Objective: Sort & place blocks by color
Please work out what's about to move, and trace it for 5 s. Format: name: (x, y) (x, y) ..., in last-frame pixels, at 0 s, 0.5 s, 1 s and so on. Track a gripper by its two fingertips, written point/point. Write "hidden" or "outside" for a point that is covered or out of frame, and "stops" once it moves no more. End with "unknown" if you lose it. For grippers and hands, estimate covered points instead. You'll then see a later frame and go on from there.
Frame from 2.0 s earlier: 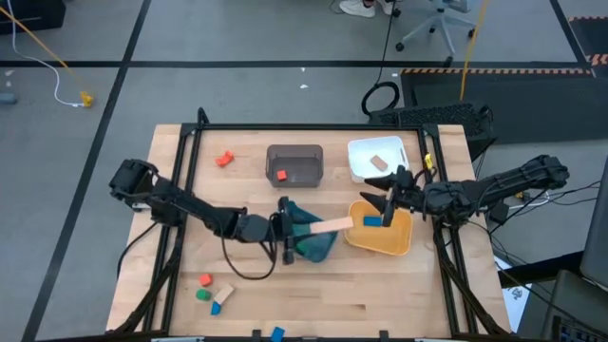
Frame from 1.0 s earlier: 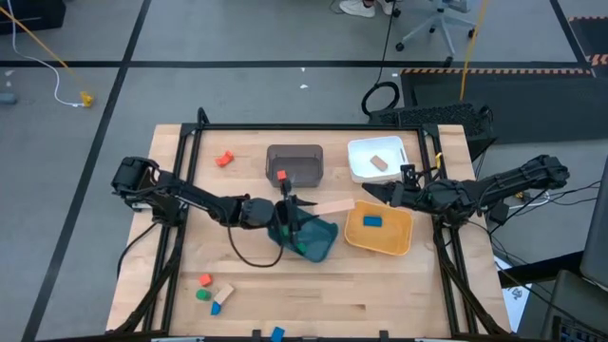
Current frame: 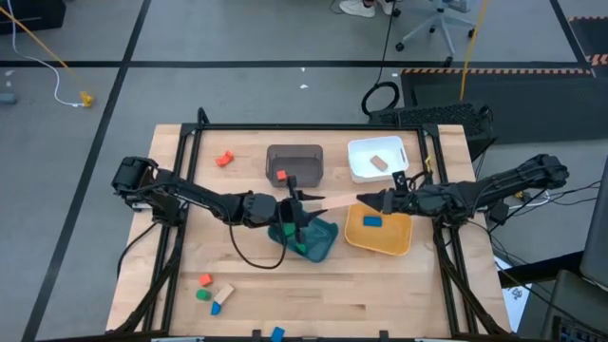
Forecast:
long wooden plank: (341, 200) (343, 198) (343, 197) (345, 193) (373, 168) (381, 168) (382, 172) stops
robot's left gripper: (325, 198)/(327, 208) (326, 195)/(328, 205) (325, 194)/(327, 204) (323, 183)/(329, 202) (322, 184)/(329, 204) (321, 185)/(329, 203) (314, 188)/(321, 206) (283, 183)/(293, 199) (237, 164)/(250, 178) (220, 151)/(236, 161) (207, 162)/(223, 169)
robot's right gripper: (357, 196)/(360, 196) (351, 198)/(353, 197) (350, 197)/(350, 196) (351, 192)/(352, 191) (377, 166)/(379, 166) (384, 156)/(388, 156) (376, 143)/(383, 143) (364, 152)/(368, 150) stops

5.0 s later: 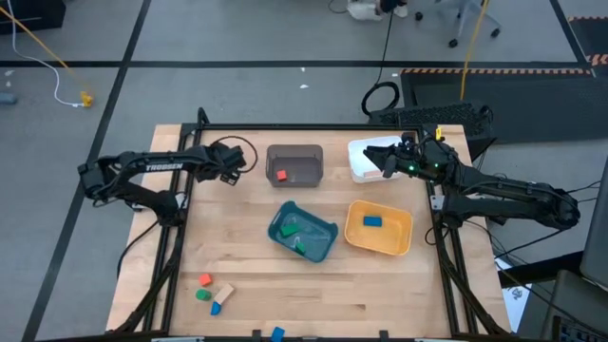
red arch block: hidden hidden hidden (231, 159) (237, 161) (250, 161) (265, 161) (275, 163) (276, 165) (279, 165) (294, 164)
robot's left gripper: (207, 162)/(223, 169) (215, 157)/(230, 163) (215, 160)/(230, 164) (223, 162)/(234, 165) (232, 166)/(239, 169) (244, 154)/(250, 156) (266, 155)/(270, 159) (273, 168)/(277, 173) stops

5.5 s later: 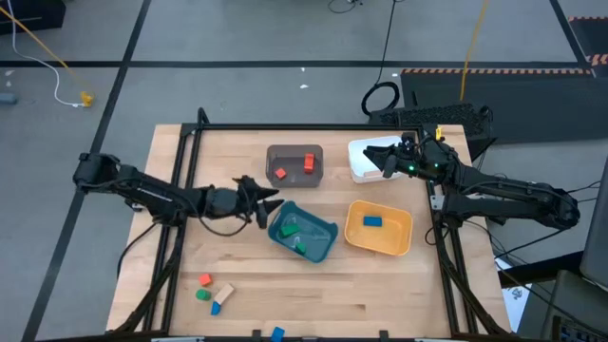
robot's left gripper: (280, 191)/(285, 200) (277, 204)/(283, 214) (269, 232)/(274, 243) (262, 255)/(269, 266) (239, 276)/(249, 286) (229, 263)/(241, 272) (222, 287)/(235, 295) (220, 292)/(231, 304) (226, 290)/(231, 296) (255, 258)/(259, 264) (297, 234)/(299, 242)

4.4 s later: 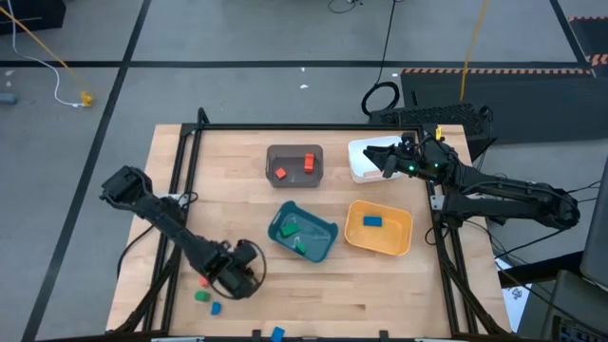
short wooden block: hidden hidden (303, 225) (310, 185) (325, 181) (326, 190) (326, 190) (325, 185) (325, 190) stops
robot's left gripper: (247, 267)/(252, 273) (292, 236)/(295, 244) (305, 223)/(307, 232) (311, 183)/(315, 191) (327, 178)/(329, 186) (328, 189)/(330, 197) (327, 189)/(330, 197) (327, 181)/(330, 189) (327, 186)/(330, 195) stops
robot's right gripper: (364, 150)/(367, 147) (364, 150)/(367, 147) (364, 149)/(367, 145) (366, 144)/(368, 142) (349, 184)/(347, 175) (338, 204)/(335, 194) (337, 195)/(335, 187) (336, 195)/(335, 185) (336, 201)/(333, 186) (333, 209)/(328, 193) (332, 209)/(328, 192)

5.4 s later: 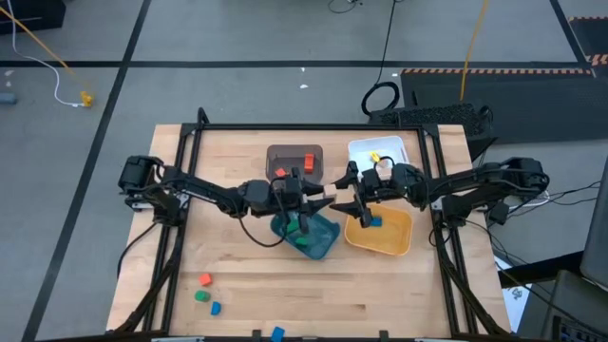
short wooden block: (330, 192) (330, 186) (331, 191) (331, 191) (334, 184) (363, 152) hidden hidden hidden (364, 163) (364, 163)
robot's left gripper: (331, 187)/(333, 197) (331, 182)/(333, 192) (333, 188)/(334, 198) (332, 188)/(334, 197) (331, 183)/(334, 197) (330, 175)/(335, 194) (329, 177)/(335, 194) (325, 185)/(330, 199) (275, 232)/(280, 242) (223, 267)/(227, 278) (198, 287)/(202, 298)
robot's right gripper: (329, 207)/(325, 190) (327, 210)/(323, 194) (327, 209)/(324, 195) (326, 205)/(324, 197) (331, 191)/(330, 185) (357, 157)/(361, 152) (372, 154)/(379, 150) (368, 150)/(377, 144) (348, 161)/(353, 153) (343, 192)/(345, 182) (354, 204)/(357, 198)

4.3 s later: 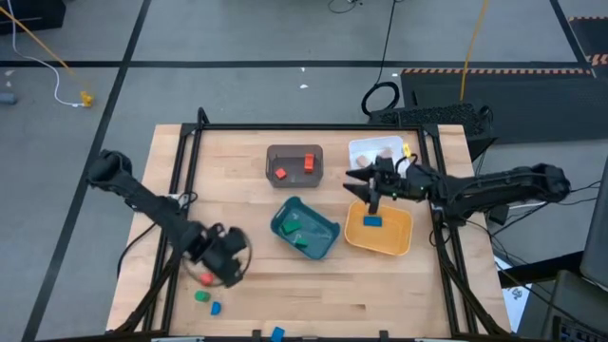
robot's left gripper: (239, 252)/(243, 263) (204, 283)/(208, 294) (195, 284)/(200, 294) (200, 277)/(205, 288) (200, 273)/(206, 283) (200, 273)/(206, 283) (200, 285)/(208, 291) (190, 285)/(200, 289) (191, 280)/(204, 291) (195, 290)/(208, 301) (197, 292)/(211, 303)
robot's right gripper: (343, 182)/(346, 172) (348, 200)/(350, 192) (360, 201)/(359, 195) (387, 217)/(374, 207) (375, 224)/(366, 211) (371, 227)/(363, 214) stops

